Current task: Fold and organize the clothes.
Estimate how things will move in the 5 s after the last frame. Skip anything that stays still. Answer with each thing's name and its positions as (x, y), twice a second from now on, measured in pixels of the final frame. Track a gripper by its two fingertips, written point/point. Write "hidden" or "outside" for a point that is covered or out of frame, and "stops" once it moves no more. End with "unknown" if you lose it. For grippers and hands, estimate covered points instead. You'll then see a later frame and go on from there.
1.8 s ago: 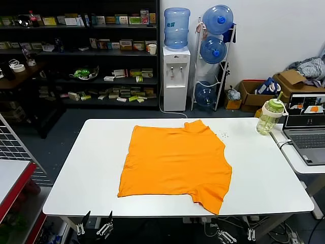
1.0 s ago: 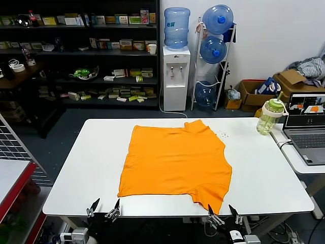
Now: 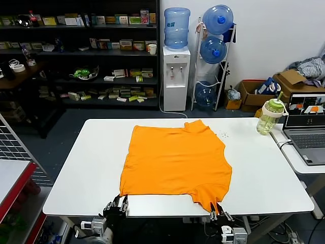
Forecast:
orange t-shirt: (177, 164) (178, 170) (179, 174) (179, 167) (179, 159) stops
robot's left gripper: (120, 194)/(127, 194) (122, 195)/(123, 195) (121, 204)/(122, 204) (122, 183)/(123, 183) (124, 162)/(125, 162) (126, 156)/(127, 156) (117, 162)/(128, 163) (117, 174)/(135, 175) (117, 172)/(135, 172) (122, 172)/(131, 172) (124, 172)/(126, 173)
robot's right gripper: (216, 205)/(212, 205) (219, 208)/(217, 208) (228, 215)/(226, 215) (231, 182)/(229, 182) (225, 163)/(224, 163) (220, 154)/(218, 154) (227, 156)/(214, 156) (237, 173)/(219, 175) (237, 181)/(221, 181) (232, 182)/(226, 182) (233, 180)/(232, 180)

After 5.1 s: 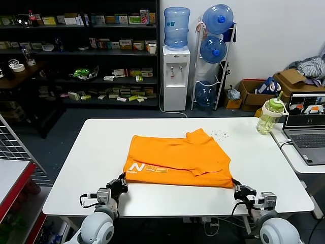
orange t-shirt: (179, 161) (181, 173) (182, 182) (182, 182) (182, 182) (182, 182) (182, 182) (182, 182) (182, 184) (181, 186) (181, 188)
robot's left gripper: (124, 172)/(125, 172) (123, 182)/(124, 182) (118, 197)/(124, 197) (108, 175)/(125, 175) (110, 152)/(127, 152) (115, 152)/(132, 152) (120, 155)/(136, 154) (128, 155)/(134, 155) (129, 152)/(130, 152) (129, 153)/(129, 153) (129, 163)/(130, 164)
robot's right gripper: (235, 180)/(233, 180) (243, 197)/(242, 197) (250, 204)/(243, 204) (245, 167)/(228, 167) (225, 140)/(209, 139) (213, 143)/(198, 142) (207, 145)/(196, 145) (201, 146)/(199, 146) (204, 141)/(203, 141) (215, 149)/(214, 149) (222, 163)/(221, 163)

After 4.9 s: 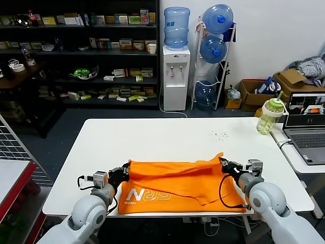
orange t-shirt: (181, 188) (181, 189) (181, 191) (181, 192) (181, 192) (175, 191) (156, 189) (130, 186) (125, 184) (136, 184) (137, 184)
robot's left gripper: (129, 161)/(130, 161) (128, 168)/(129, 168) (120, 173)/(130, 175) (116, 179)/(134, 181) (122, 182)/(132, 183) (127, 182)/(128, 182) (108, 176)/(109, 176) (66, 168)/(67, 168) (95, 170)/(96, 170) (137, 170)/(139, 170) (147, 168)/(151, 168)
robot's right gripper: (221, 160)/(220, 160) (226, 173)/(224, 173) (236, 179)/(222, 179) (243, 184)/(223, 184) (243, 185)/(223, 185) (242, 184)/(222, 184) (237, 180)/(218, 179) (232, 177)/(213, 177) (235, 180)/(216, 179) (240, 187)/(221, 185) (240, 189)/(220, 187)

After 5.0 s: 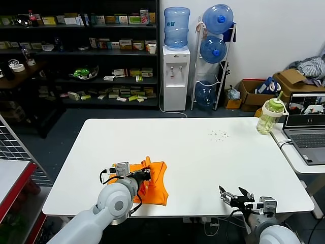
orange t-shirt: (137, 184) (137, 184) (137, 184) (137, 184) (137, 184) (131, 184) (111, 181) (79, 177) (87, 175) (136, 179) (165, 175)
robot's left gripper: (147, 168)/(151, 168) (130, 168)/(143, 166) (100, 178)/(118, 176) (100, 181)/(116, 179) (109, 181)/(114, 181) (112, 178)/(113, 177) (92, 171)/(93, 171) (51, 165)/(52, 165) (81, 161)/(82, 161) (157, 167)/(158, 167) (188, 164)/(189, 164)
robot's right gripper: (240, 189)/(220, 187) (238, 187)/(218, 186) (236, 187)/(217, 186) (238, 188)/(219, 187) (239, 189)/(220, 188) (239, 189)/(220, 187) (242, 181)/(222, 180) (245, 180)/(225, 179) (252, 184)/(231, 182) (267, 195)/(244, 190) (268, 196)/(245, 192)

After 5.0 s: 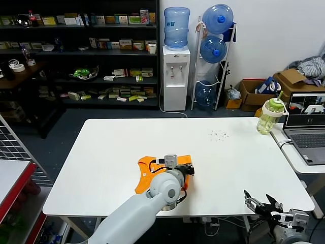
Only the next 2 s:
orange t-shirt: (165, 175) (175, 175) (182, 175) stops
robot's left gripper: (188, 164)/(189, 164) (204, 162)/(205, 162) (187, 151)/(198, 151) (113, 159)/(132, 159) (93, 171)/(115, 173)
robot's right gripper: (268, 196)/(245, 192) (268, 195)/(246, 190) (265, 180)/(243, 179) (260, 173)/(238, 174) (258, 181)/(235, 183)

